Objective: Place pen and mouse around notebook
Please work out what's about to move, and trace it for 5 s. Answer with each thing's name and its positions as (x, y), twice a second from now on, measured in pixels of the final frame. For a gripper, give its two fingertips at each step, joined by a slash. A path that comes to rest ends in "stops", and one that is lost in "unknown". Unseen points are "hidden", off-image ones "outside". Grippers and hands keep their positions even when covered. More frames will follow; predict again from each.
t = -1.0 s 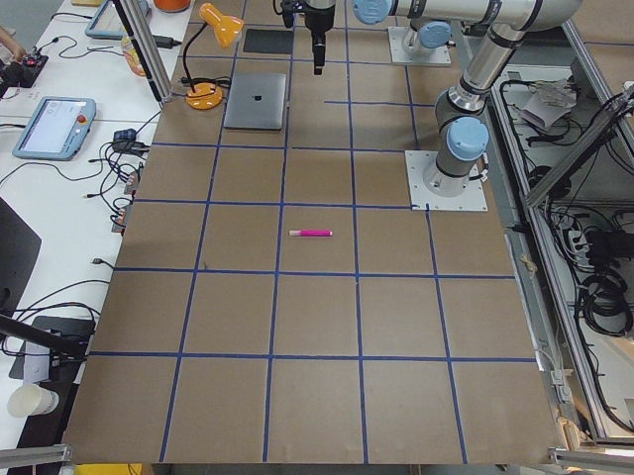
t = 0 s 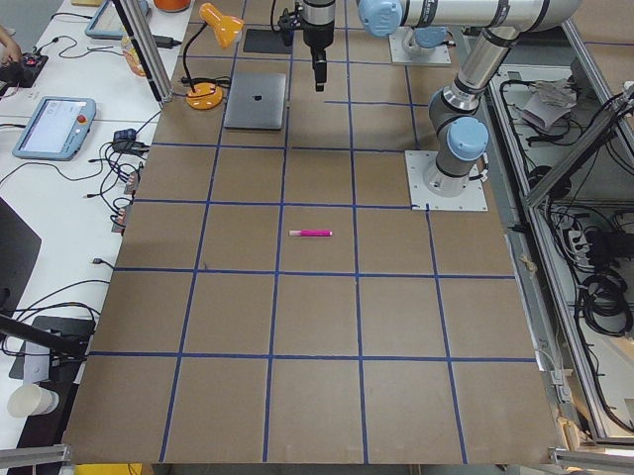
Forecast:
pink pen: (311, 234) (311, 234) (311, 234) (311, 234) (311, 234) (311, 234) (311, 233) (311, 217) (312, 173) (314, 133) (318, 102)
white computer mouse: hidden hidden hidden (311, 10) (311, 10) (311, 10) (311, 10) (311, 10) (310, 9) (306, 6) (298, 5)
right gripper: (320, 92)/(320, 86) (320, 151)/(320, 144) (313, 194)/(313, 186) (306, 237)/(306, 228) (308, 240)/(308, 230) (310, 241)/(310, 231) (311, 240)/(311, 232) (313, 221)/(312, 215) (316, 175)/(313, 171) (317, 135)/(313, 132) (320, 103)/(316, 102)

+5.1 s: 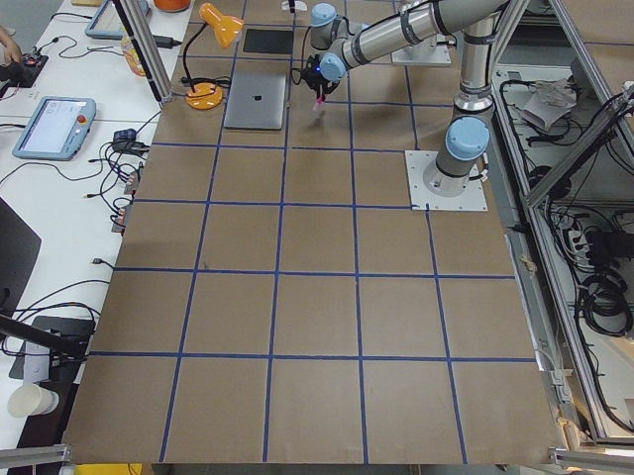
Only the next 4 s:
white computer mouse: (294, 6) (279, 17) (265, 28) (265, 32) (265, 37) stops
right gripper: (322, 100)/(318, 99) (325, 98)/(320, 97) (328, 96)/(321, 95) (327, 88)/(322, 85) (325, 80)/(323, 76) (317, 74)/(317, 69) (304, 71)/(305, 66) stops
left gripper: (292, 12)/(292, 4) (276, 23)/(276, 15) (261, 33)/(261, 25) (261, 35)/(261, 26) (261, 37)/(261, 28) outside outside outside outside

